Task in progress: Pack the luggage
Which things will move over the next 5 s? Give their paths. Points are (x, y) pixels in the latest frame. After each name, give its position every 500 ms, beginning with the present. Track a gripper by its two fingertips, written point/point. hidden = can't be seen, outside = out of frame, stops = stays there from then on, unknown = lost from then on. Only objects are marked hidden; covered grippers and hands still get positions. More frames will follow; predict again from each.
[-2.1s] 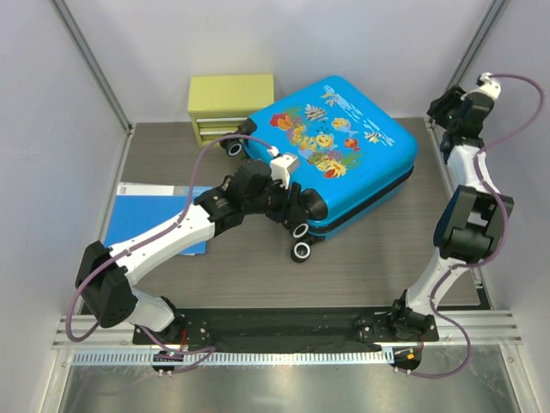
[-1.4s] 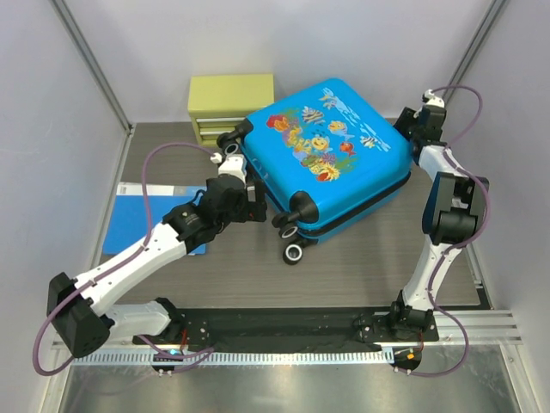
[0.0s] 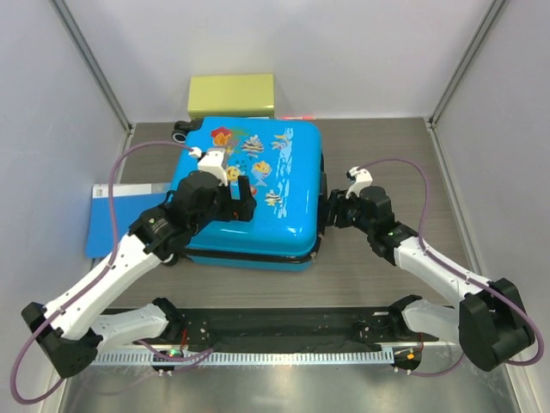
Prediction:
robot's left gripper: (223, 198)/(255, 201) (228, 179)/(258, 184) stops
robot's right gripper: (316, 211)/(329, 209) (317, 231)/(330, 226) (313, 252)/(324, 246) (310, 256)/(322, 243) (306, 257)/(316, 243) (310, 250)/(322, 236) (310, 248)/(322, 235) (316, 244)/(326, 236) (313, 250)/(320, 242) (314, 246)/(315, 245) (316, 247)/(316, 246)

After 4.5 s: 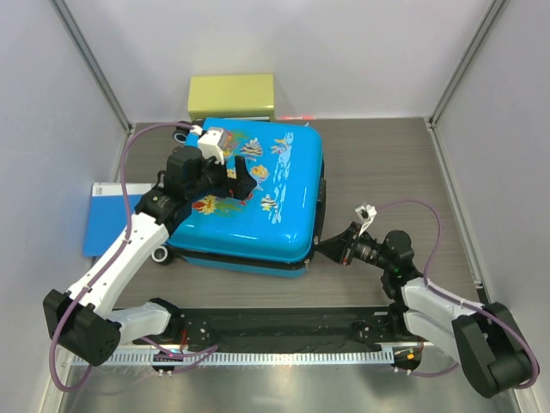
robot's left gripper: (228, 176)/(256, 182) (228, 176)/(256, 182) (229, 176)/(257, 181) (232, 172)/(259, 177) (232, 172)/(259, 177) (232, 172)/(259, 177) (233, 172)/(260, 177) (233, 171)/(260, 177) stops
robot's right gripper: (314, 246)/(316, 245) (316, 247)/(316, 246) (317, 256)/(317, 255) (315, 264)/(317, 261) (314, 262)/(320, 258) (315, 258)/(321, 253) (314, 261)/(318, 256) (314, 258)/(314, 258) (314, 259)/(314, 258) (315, 263)/(315, 263) (310, 269)/(310, 269)

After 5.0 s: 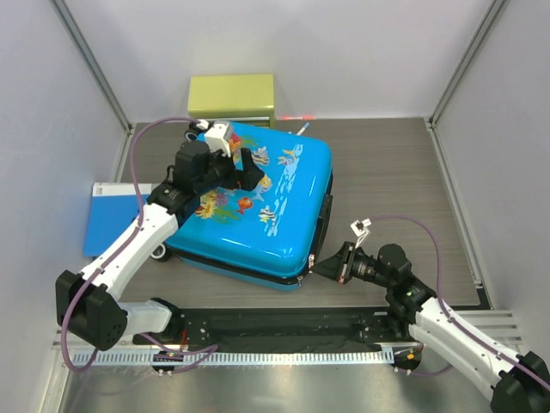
robot's left gripper: (237, 169)/(263, 173) (239, 166)/(265, 171) (239, 166)/(265, 170) (238, 165)/(265, 169) (238, 164)/(264, 168) (237, 164)/(264, 168) (237, 164)/(264, 167) (238, 162)/(265, 166) (240, 157)/(267, 161) stops
robot's right gripper: (310, 269)/(310, 269) (304, 283)/(305, 282) (316, 273)/(320, 269) (307, 281)/(313, 277) (293, 299)/(300, 292) (291, 289)/(300, 282) (295, 283)/(297, 282) (303, 280)/(304, 279) (321, 271)/(321, 271) (293, 287)/(305, 280) (298, 283)/(313, 275)

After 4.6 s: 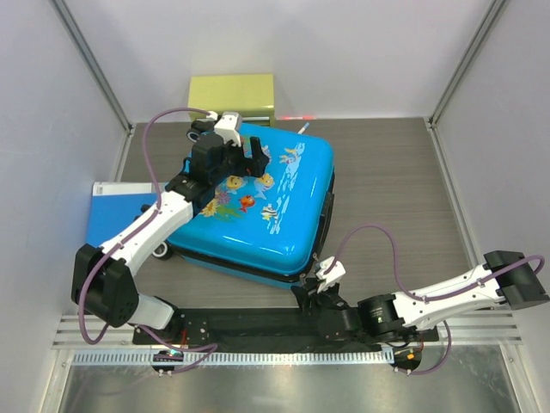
blue fish-print suitcase: (251, 203) (251, 203) (251, 203) (252, 202) (254, 200) (257, 199) (257, 199) (257, 199) (259, 198) (264, 196) (267, 195)
blue folder with white strip: (137, 219) (137, 219) (137, 219) (137, 219) (137, 219) (137, 219) (137, 219) (137, 219) (138, 219) (143, 215) (147, 211)
robot's left gripper: (240, 156)/(268, 160) (240, 157)/(267, 161) (240, 157)/(267, 161) (240, 157)/(267, 161) (240, 156)/(268, 160) (205, 170)/(237, 169) (149, 222)/(178, 201) (147, 237)/(170, 211) (150, 234)/(168, 207) (161, 208)/(166, 196) (161, 207)/(169, 194)
robot's right gripper: (293, 286)/(306, 279) (300, 281)/(315, 274) (301, 280)/(306, 276) (304, 280)/(304, 280) (319, 274)/(319, 274) (325, 271)/(325, 271) (324, 272)/(324, 272) (323, 273)/(324, 273) (325, 273)/(326, 273) (327, 274)/(327, 274) (327, 268)/(334, 264)

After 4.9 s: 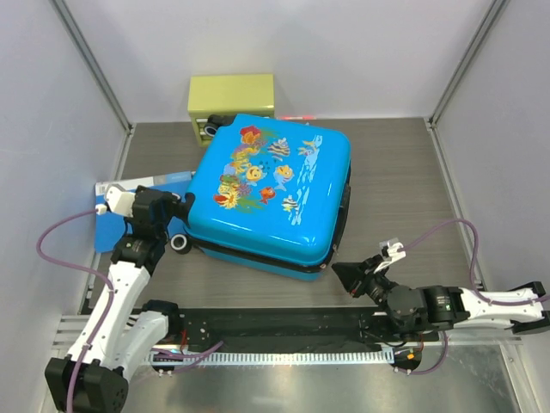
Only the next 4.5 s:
robot's left gripper: (161, 208)/(167, 194) (160, 204)/(171, 191) (160, 203)/(171, 190) (159, 203)/(171, 190) (157, 202)/(168, 189) (155, 200)/(167, 187) (154, 198)/(167, 187) (162, 186)/(163, 186) (130, 195)/(158, 176) (119, 204)/(151, 186)
robot's right gripper: (332, 265)/(335, 264) (313, 276)/(326, 268) (315, 270)/(332, 260) (313, 272)/(332, 261) (311, 268)/(325, 259) (315, 267)/(317, 265) (324, 259)/(326, 258) (328, 254)/(336, 251) (324, 243)/(352, 234) (359, 196)/(397, 196)

